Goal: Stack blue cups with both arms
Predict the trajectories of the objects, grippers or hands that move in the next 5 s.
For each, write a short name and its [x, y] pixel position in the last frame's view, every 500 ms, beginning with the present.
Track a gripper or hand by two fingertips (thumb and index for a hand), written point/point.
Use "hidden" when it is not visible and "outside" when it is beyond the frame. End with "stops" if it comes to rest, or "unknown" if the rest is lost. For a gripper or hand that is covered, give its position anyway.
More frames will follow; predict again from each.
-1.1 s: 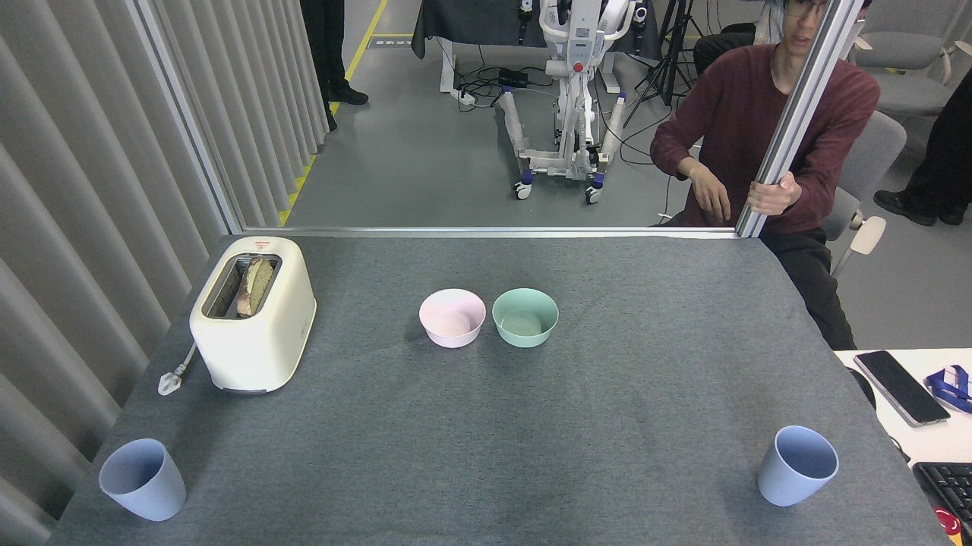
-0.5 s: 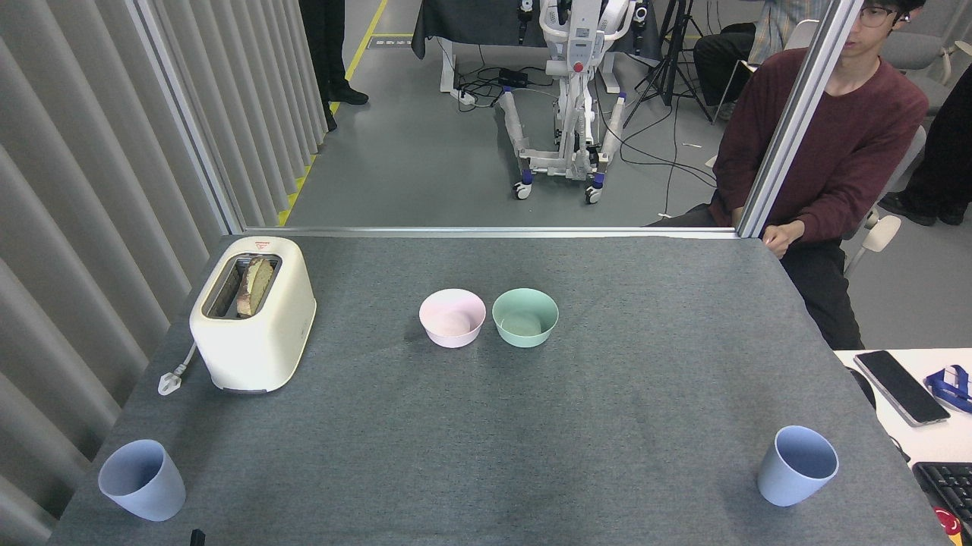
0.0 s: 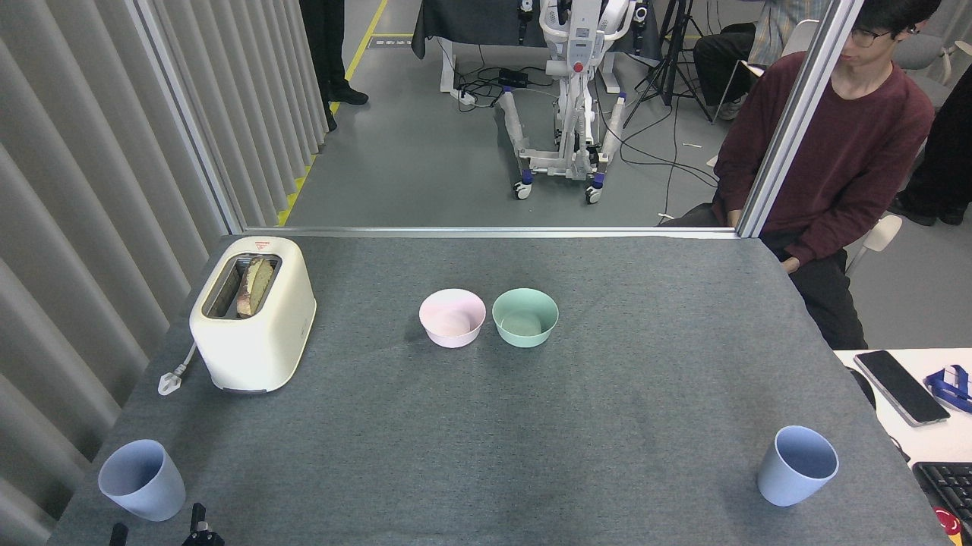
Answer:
blue cup: [143, 479] [144, 478] [141, 479] [263, 446] [472, 495] [516, 517] stops
hand on the left: [738, 218]/[734, 228] [737, 218]/[732, 228] [735, 220]/[731, 229] [735, 220]/[731, 229] outside outside [720, 221]/[712, 228] [713, 221]/[703, 227] stops
robot's left gripper: [115, 522]/[189, 502] [112, 501]/[183, 480] [117, 469]/[164, 454] [241, 425]/[281, 425] [465, 460]/[499, 485] [495, 479]/[547, 526] [493, 481]/[545, 529] [473, 492]/[525, 539] [414, 508]/outside [124, 539]/[195, 523] [83, 544]/[157, 524]
robot's right gripper: outside outside outside outside outside outside outside outside outside outside [868, 511]/[792, 492]

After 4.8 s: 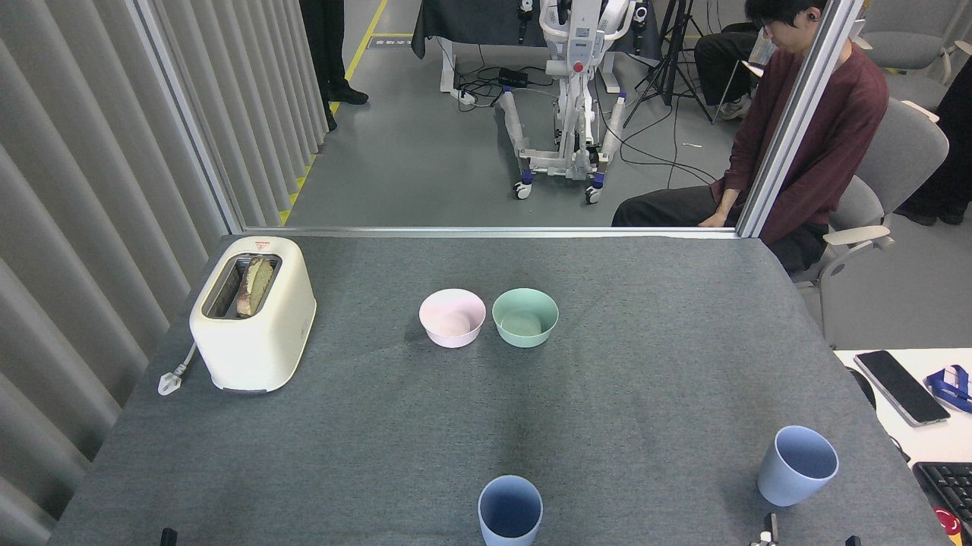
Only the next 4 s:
blue cup: [797, 466] [797, 466] [786, 457] [715, 442] [574, 439] [541, 464] [514, 484] stops
hand on the left: [709, 220]/[699, 226] [709, 220]/[699, 226] [748, 115]/[741, 108] [779, 48]/[772, 30] [790, 43]/[780, 25] [788, 47]/[780, 29] [763, 112]/[753, 102] [719, 222]/[705, 227] [714, 223]/[702, 228]
robot's left gripper: outside/[159, 527] [80, 544]/[155, 524] outside/[153, 525] [78, 544]/[153, 523] [77, 542]/[153, 520] [61, 542]/[138, 519] [60, 544]/[137, 521] [61, 537]/[138, 514] [70, 532]/[146, 512]
robot's right gripper: [857, 534]/[780, 512] [852, 486]/[780, 470] [835, 464]/[768, 449] [769, 419]/[734, 418] [574, 415]/[536, 436] [539, 447]/[502, 468] [549, 457]/[485, 495] [553, 448]/[487, 483] [717, 476]/[646, 485]

